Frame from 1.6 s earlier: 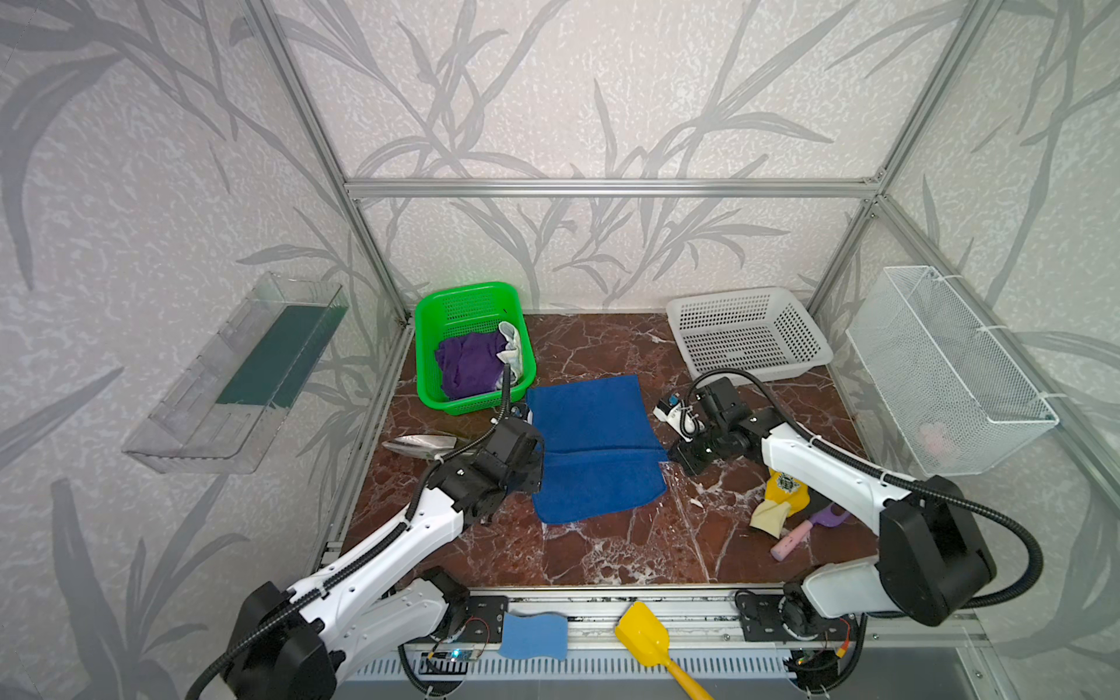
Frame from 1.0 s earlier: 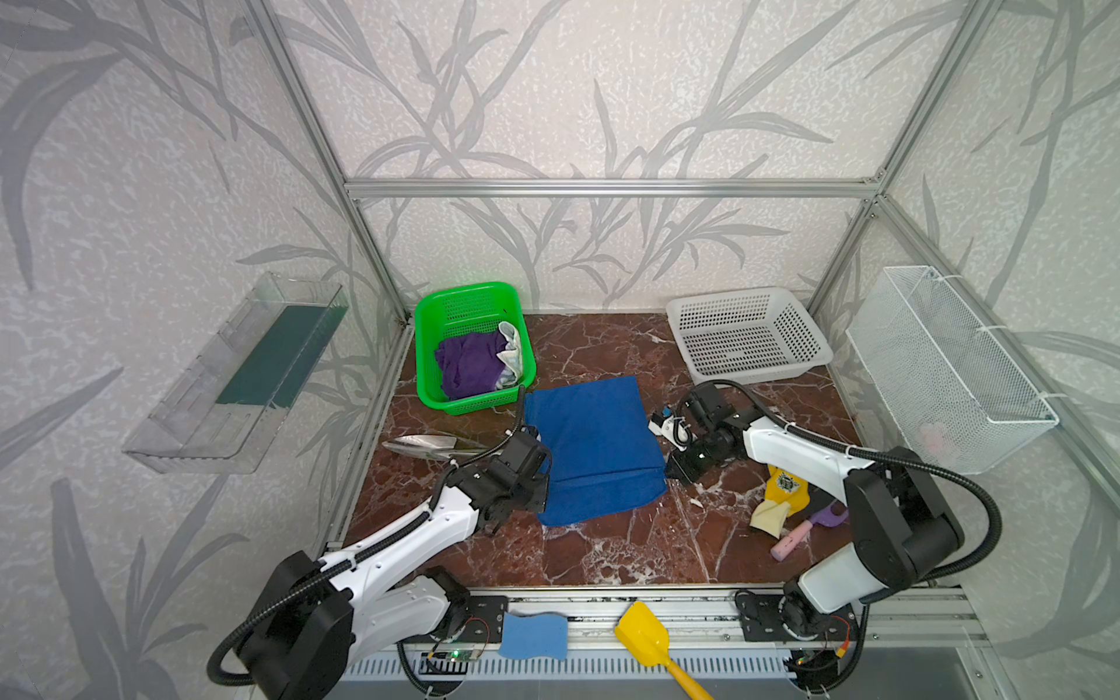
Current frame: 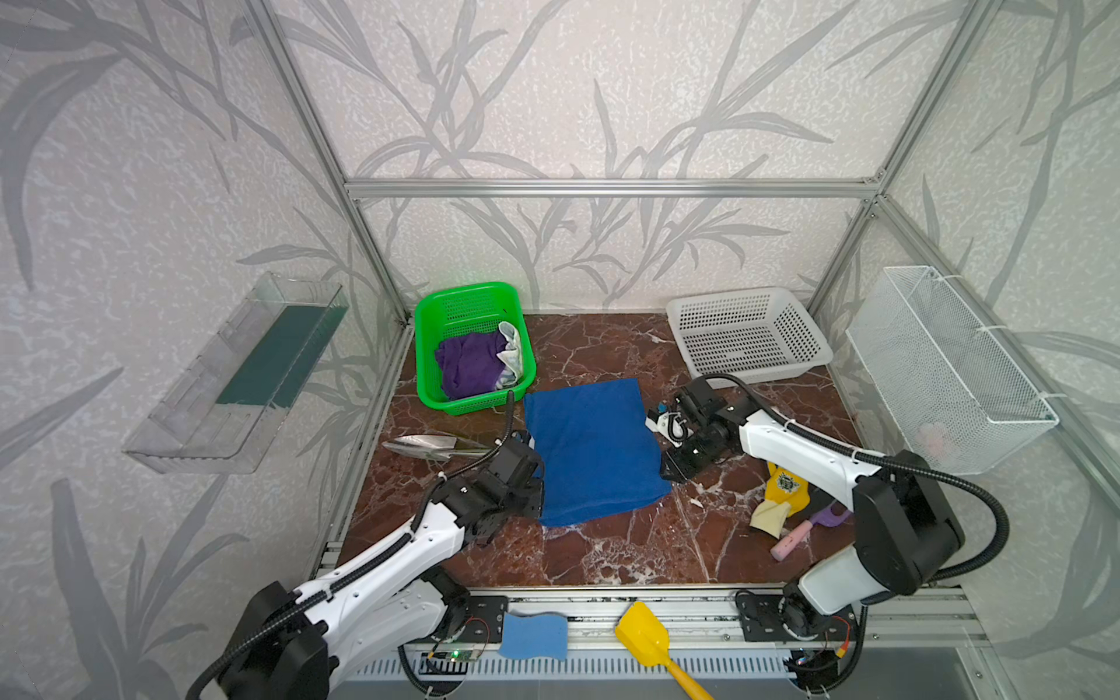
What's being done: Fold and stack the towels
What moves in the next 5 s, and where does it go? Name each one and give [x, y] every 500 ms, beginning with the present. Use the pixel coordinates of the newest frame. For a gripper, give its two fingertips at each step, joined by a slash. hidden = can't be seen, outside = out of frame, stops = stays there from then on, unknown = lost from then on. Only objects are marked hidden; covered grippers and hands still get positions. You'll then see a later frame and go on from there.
blue towel: [597, 452] [601, 456] [606, 460] [611, 464] stops
robot's left gripper: [529, 491]/[542, 492] [543, 455]/[560, 456] [541, 438]/[557, 439] [547, 420]/[562, 422] [549, 398]/[564, 400] [549, 405]/[563, 407] [550, 411]/[559, 412] [556, 411]/[556, 411] stops
robot's right gripper: [661, 476]/[670, 469] [637, 444]/[646, 437] [639, 489]/[649, 482] [658, 501]/[670, 497] [650, 458]/[663, 451] [646, 404]/[655, 393] [641, 380]/[648, 368] [644, 389]/[648, 377] [650, 392]/[652, 382] [648, 393]/[649, 386] [645, 393]/[645, 393]

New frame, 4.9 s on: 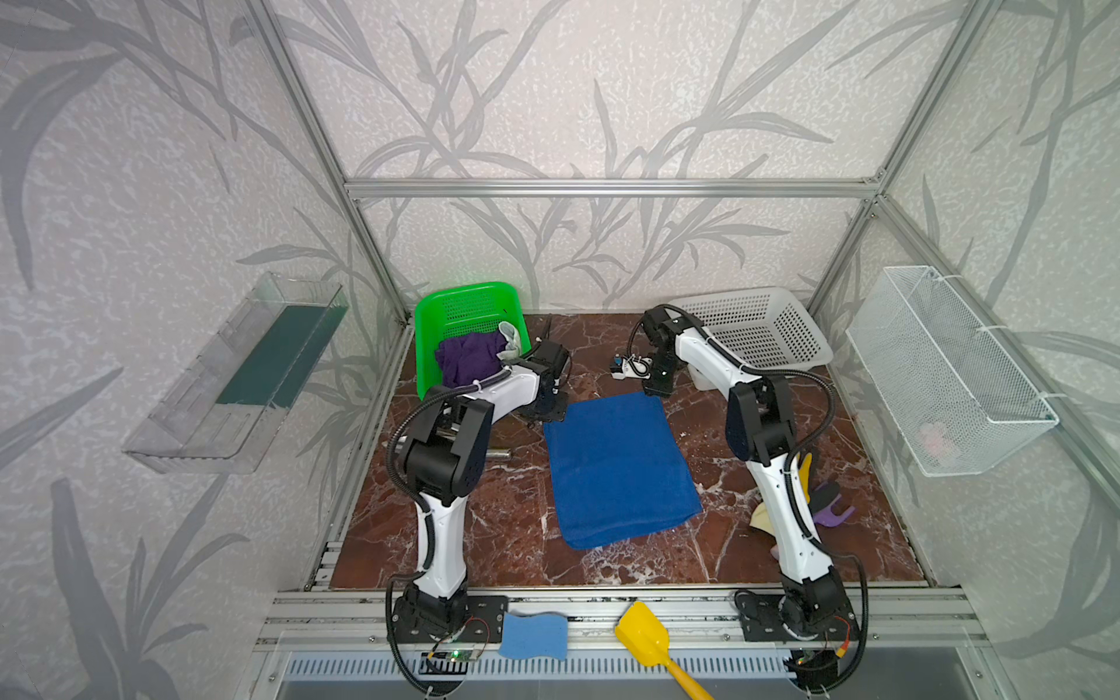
blue towel: [619, 469] [616, 456] [612, 442] [609, 432] [611, 440] [617, 450] [619, 456] stops
robot's left gripper: [549, 414]/[549, 414] [547, 406]/[547, 406] [544, 391]/[544, 391] [543, 384]/[543, 384] [547, 399]/[547, 399] [560, 424]/[560, 424] [561, 443]/[561, 443] [567, 459]/[567, 459] [566, 482]/[566, 482] [569, 491]/[575, 493] [561, 481]/[580, 488]
robot's right gripper: [647, 394]/[647, 394] [644, 390]/[644, 390] [642, 356]/[642, 356] [644, 355]/[644, 355] [652, 370]/[652, 370] [660, 389]/[660, 389] [673, 413]/[673, 413] [680, 430]/[680, 430] [683, 447]/[683, 447] [689, 470]/[692, 461] [682, 436]/[692, 421]

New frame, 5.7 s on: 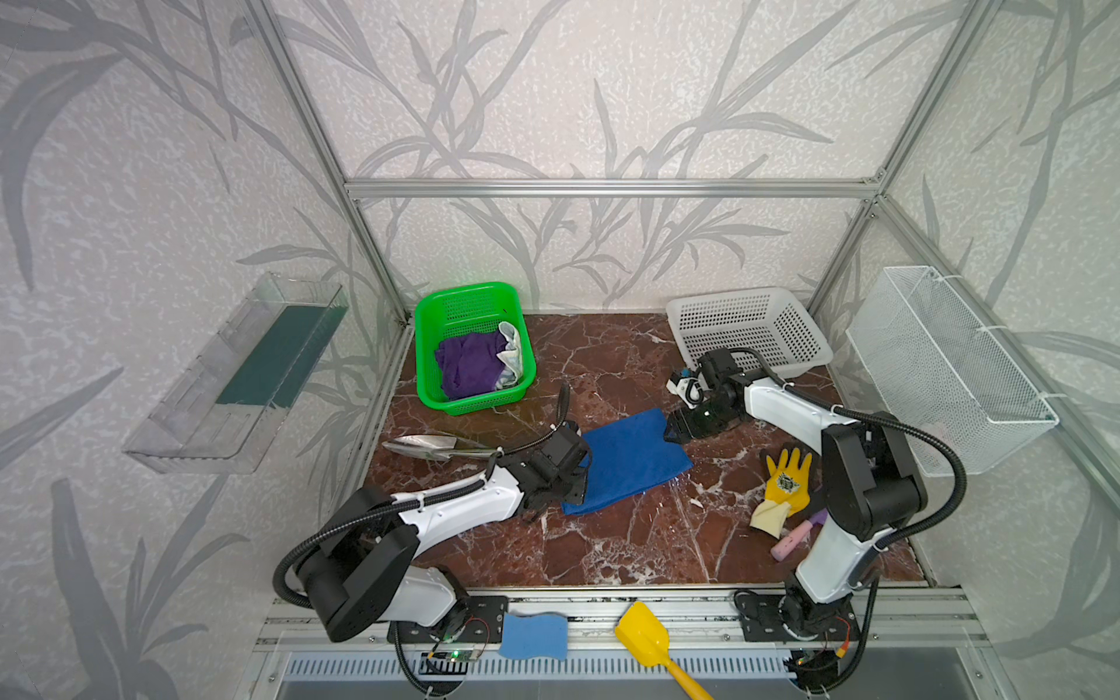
blue towel: [627, 460] [626, 460] [624, 459] [623, 459] [622, 453] [630, 422] [643, 381] [657, 367] [677, 359] [695, 353] [695, 338]
white plastic basket: [749, 336] [749, 336] [749, 336] [749, 336] [749, 336] [749, 336] [749, 336] [749, 336] [752, 336] [769, 333] [775, 332]
robot's left gripper: [568, 480]/[586, 483] [565, 486]/[582, 488] [566, 484]/[583, 487] [566, 483]/[583, 485] [566, 481]/[584, 484] [558, 450]/[592, 456] [552, 444]/[587, 450] stops
robot's right gripper: [665, 436]/[685, 431] [667, 444]/[687, 443] [655, 448]/[668, 447] [650, 445]/[654, 445] [650, 438]/[651, 438] [654, 379]/[655, 379] [662, 344]/[663, 344] [681, 330]/[682, 330] [710, 325]/[711, 324] [730, 317]/[731, 317] [712, 313]/[713, 313]

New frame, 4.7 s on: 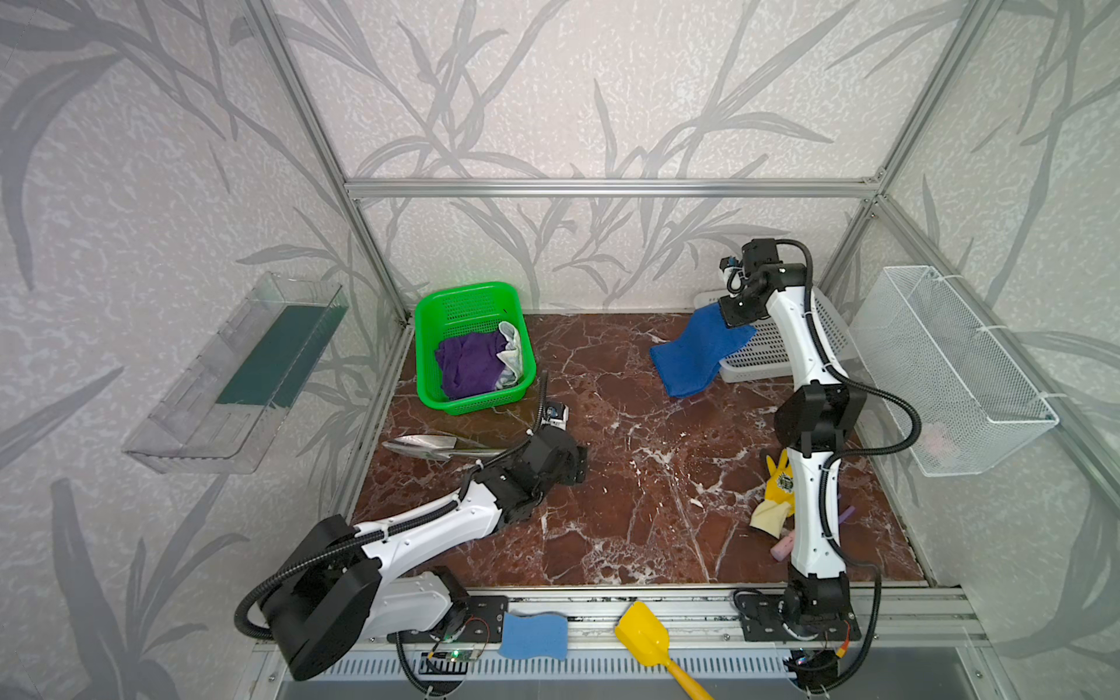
blue towel: [702, 350] [691, 331] [721, 318] [731, 317] [732, 326] [729, 332] [734, 332] [744, 337] [754, 341] stops
robot's right gripper: [727, 316]/[728, 316] [711, 296]/[712, 295] [743, 285]/[744, 285] [765, 278]/[766, 278] [767, 296]/[768, 295] [768, 311]/[769, 311] [780, 316]/[781, 315] [784, 319]/[785, 318] [790, 324]/[790, 324] stops

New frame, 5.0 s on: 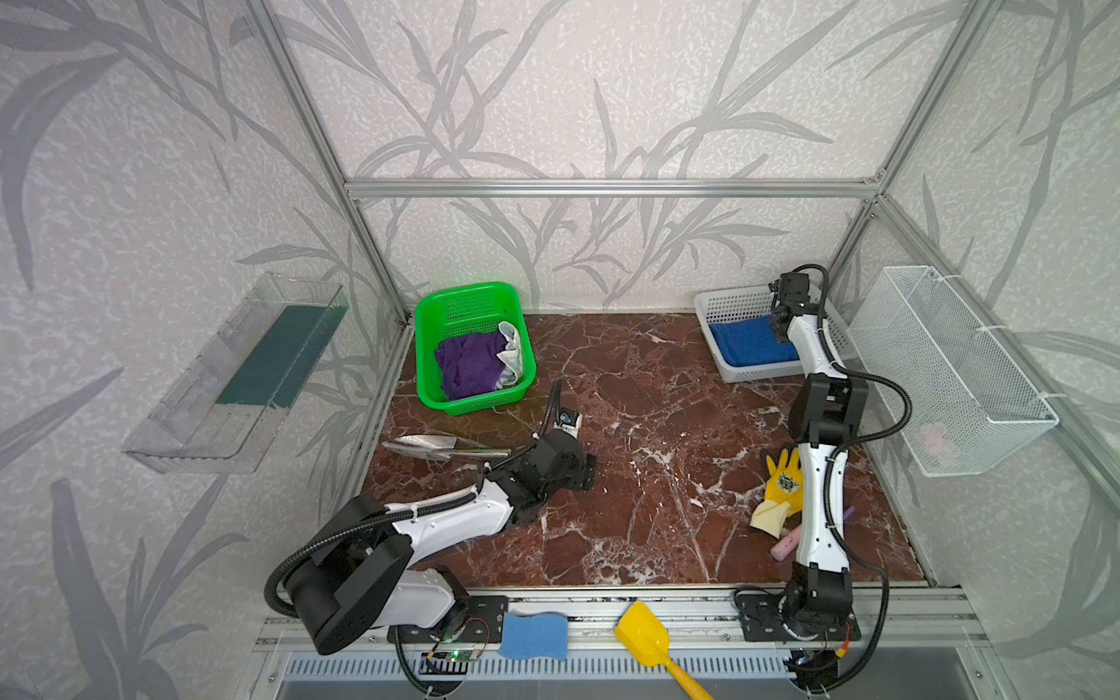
blue towel: [756, 341] [756, 342] [756, 343] [764, 342] [781, 339] [776, 340] [771, 341] [765, 341] [765, 341] [758, 341] [752, 341]
robot's left gripper: [563, 448]/[596, 458] [566, 448]/[598, 458] [565, 443]/[603, 455] [535, 389]/[579, 393] [473, 362]/[517, 356] [459, 364]/[500, 356] [462, 365]/[500, 359] [467, 368]/[496, 364] [484, 374]/[484, 374] [476, 332]/[476, 332] [479, 334]/[479, 334]
robot's right gripper: [798, 325]/[799, 324] [786, 330]/[812, 320] [747, 317]/[783, 304] [734, 308]/[776, 305] [673, 343]/[711, 332] [691, 350]/[729, 346] [670, 355]/[706, 354] [664, 351]/[701, 349] [658, 351]/[697, 340] [645, 367]/[683, 353] [632, 382]/[667, 367]

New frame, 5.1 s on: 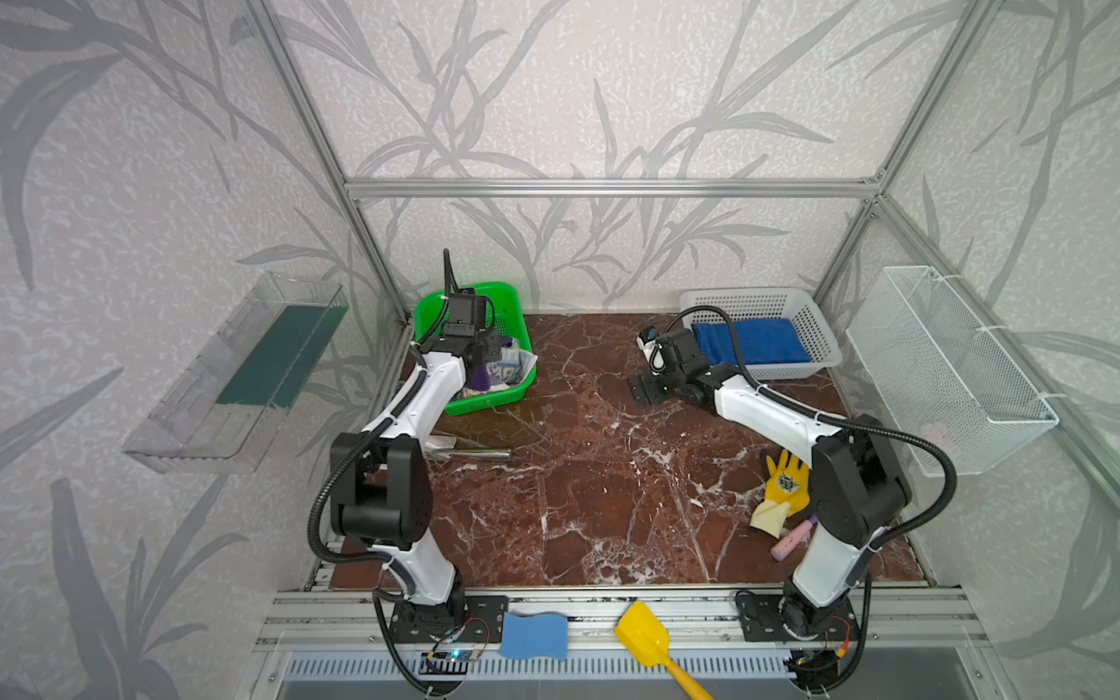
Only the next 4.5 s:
purple towel: [479, 364] [478, 365] [476, 367] [476, 367] [476, 367] [476, 367] [476, 367] [479, 355] [528, 350] [620, 389]
robot's left gripper: [481, 343]/[482, 343] [481, 345]/[481, 344] [474, 355]/[488, 353] [464, 369]/[480, 367] [461, 375]/[473, 374] [461, 370]/[471, 370] [461, 366]/[461, 366] [461, 347]/[461, 347] [519, 304]/[519, 304] [617, 342]/[617, 342]
robot's right gripper: [630, 386]/[665, 370] [627, 391]/[662, 375] [625, 394]/[659, 378] [624, 401]/[657, 384] [624, 403]/[657, 386] [624, 408]/[657, 391] [622, 408]/[655, 391] [620, 409]/[653, 391] [620, 410]/[653, 393] [639, 410]/[675, 393]

